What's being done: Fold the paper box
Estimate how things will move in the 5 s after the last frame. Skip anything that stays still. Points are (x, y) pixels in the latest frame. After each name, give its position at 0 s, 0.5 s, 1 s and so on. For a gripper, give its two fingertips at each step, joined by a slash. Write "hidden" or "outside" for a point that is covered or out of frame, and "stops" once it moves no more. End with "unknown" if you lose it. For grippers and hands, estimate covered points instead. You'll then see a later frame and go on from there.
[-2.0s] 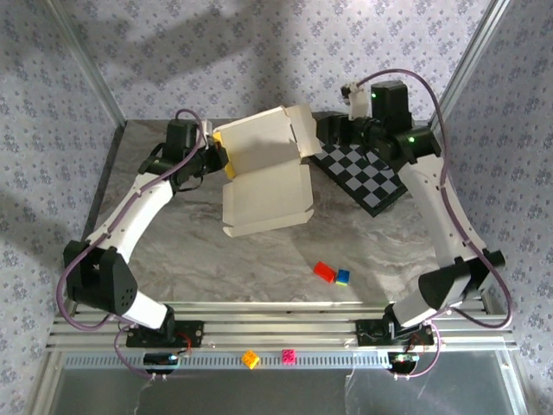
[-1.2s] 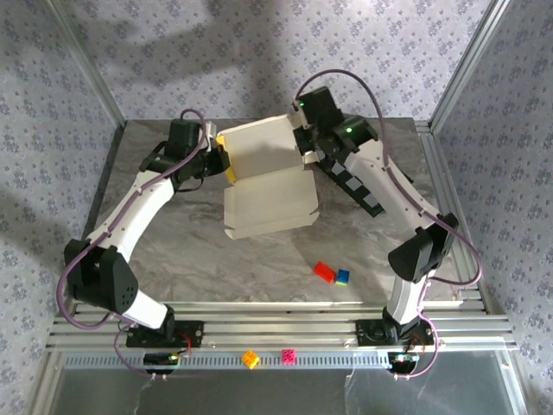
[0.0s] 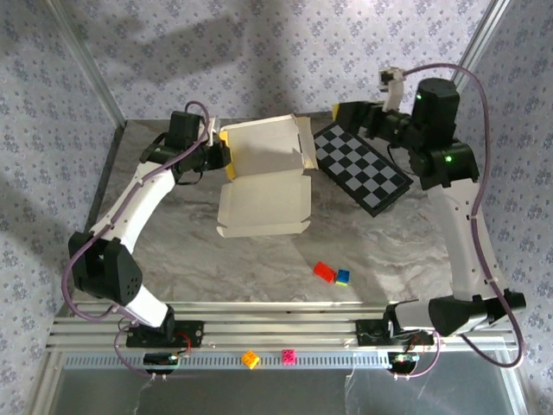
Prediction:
robot's right gripper: (333, 109)/(350, 109) (314, 144)/(319, 148) (301, 142)/(307, 144) (294, 146)/(304, 145) (297, 148)/(304, 146) (303, 147)/(303, 147) (306, 144)/(307, 144) (310, 145)/(311, 145) (305, 152)/(313, 150) (310, 153)/(312, 152) (312, 148)/(312, 148)

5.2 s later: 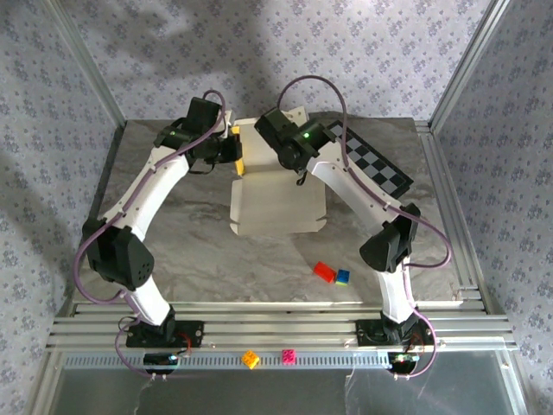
yellow and white paper box: (277, 177) (274, 177) (270, 177) (267, 179) (265, 183) (264, 191) (263, 203) (264, 201) (264, 194) (261, 196) (260, 199)
robot's left gripper: (238, 152)/(238, 152) (235, 154)/(235, 154) (233, 151)/(234, 151) (232, 151)/(233, 151) (231, 150)/(232, 150) (231, 155)/(232, 155) (233, 178)/(234, 178) (232, 174)/(232, 174) (227, 167)/(227, 167) (227, 168)/(228, 168) (229, 172)/(229, 172)
robot's right gripper: (312, 147)/(313, 147) (297, 129)/(321, 128) (318, 112)/(332, 127) (312, 108)/(321, 120) (303, 122)/(309, 125) (305, 135)/(307, 136) (301, 156)/(304, 157) (299, 150)/(308, 153) (303, 133)/(309, 137) (298, 142)/(304, 147) (297, 151)/(302, 156)

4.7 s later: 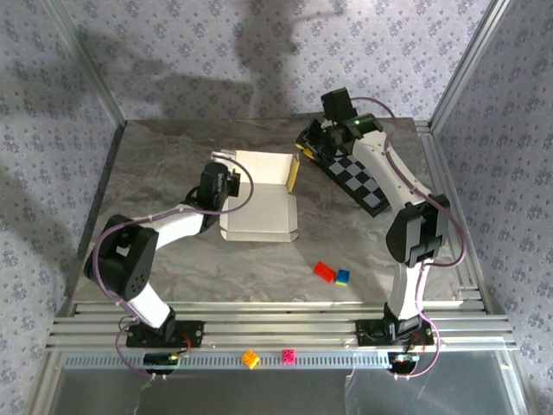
robot's right gripper: (298, 146)/(304, 151) (297, 154)/(302, 159) (297, 161)/(301, 166) (294, 159)/(299, 165) (294, 160)/(298, 166) (292, 157)/(296, 164) (293, 160)/(297, 166) (293, 161)/(297, 168) stops

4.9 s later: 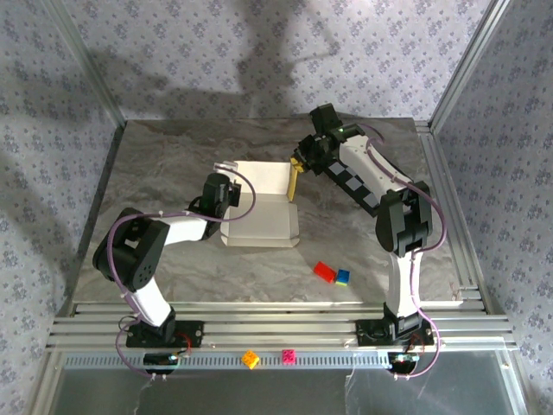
yellow and white paper box: (260, 203) (260, 203) (260, 204) (259, 204) (259, 204) (258, 209) (260, 208) (261, 212) (260, 218) stops
robot's left gripper: (228, 179)/(229, 179) (229, 179)/(229, 179) (228, 180)/(229, 180) (228, 180)/(228, 180) (227, 180)/(228, 180) (227, 183)/(228, 183) (231, 174)/(232, 174) (232, 200)/(232, 200) (227, 211)/(234, 213) (227, 166)/(244, 166) (197, 189)/(208, 179)
robot's right gripper: (295, 164)/(297, 167) (296, 169)/(298, 172) (294, 163)/(302, 172) (295, 162)/(302, 172) (292, 168)/(295, 172) (291, 162)/(300, 170) (303, 160)/(316, 164) (306, 170)/(319, 175) (302, 177)/(315, 181) (286, 188)/(299, 186) (268, 202)/(278, 193)

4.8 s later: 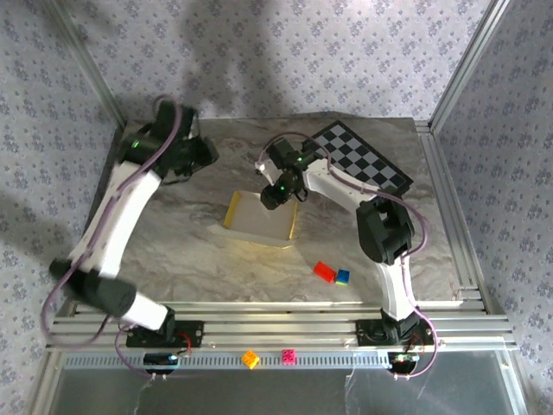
yellow and white paper box: (259, 219) (256, 214) (252, 210) (249, 206) (252, 199) (255, 191) (258, 184) (258, 184) (257, 183) (254, 180) (253, 185)
robot's left gripper: (200, 162)/(213, 155) (197, 197)/(207, 186) (188, 198)/(197, 188) (182, 193)/(192, 184) (182, 189)/(192, 181) (187, 193)/(200, 183) (200, 190)/(214, 184) (206, 183)/(219, 178) (215, 177)/(225, 174) (217, 169)/(219, 169) (219, 166)/(219, 166)
robot's right gripper: (268, 203)/(278, 195) (268, 201)/(277, 192) (265, 203)/(270, 198) (280, 195)/(280, 195) (305, 209)/(305, 210) (289, 210)/(299, 223) (297, 159)/(311, 160) (286, 163)/(297, 161) (277, 157)/(286, 154) (278, 158)/(278, 158) (281, 165)/(281, 165)

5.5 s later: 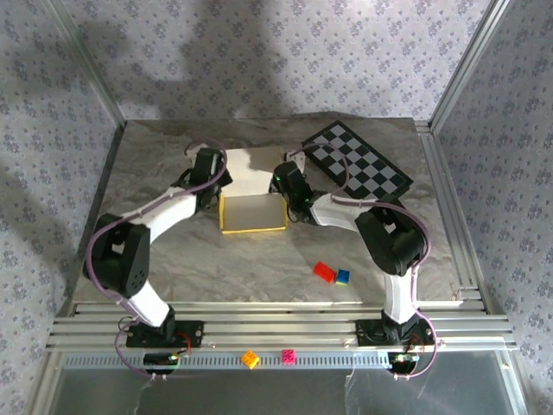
yellow and white paper box: (252, 190) (252, 196) (256, 204) (262, 210) (266, 210) (270, 206) (273, 206) (273, 206) (270, 211) (263, 218) (262, 220)
robot's left gripper: (217, 172)/(218, 172) (217, 182)/(217, 182) (222, 190)/(222, 190) (225, 196)/(225, 196) (230, 197)/(230, 197) (234, 196)/(234, 196) (238, 197)/(238, 197) (238, 197)/(238, 197) (237, 198)/(237, 198) (226, 206)/(243, 203) (205, 217)/(232, 204)
robot's right gripper: (282, 172)/(282, 172) (280, 179)/(281, 179) (285, 183)/(285, 183) (286, 185)/(291, 186) (288, 194)/(299, 198) (312, 193)/(325, 204) (315, 148)/(325, 164) (294, 169)/(304, 183) (295, 188)/(303, 198) (292, 200)/(299, 207) (289, 201)/(296, 208)

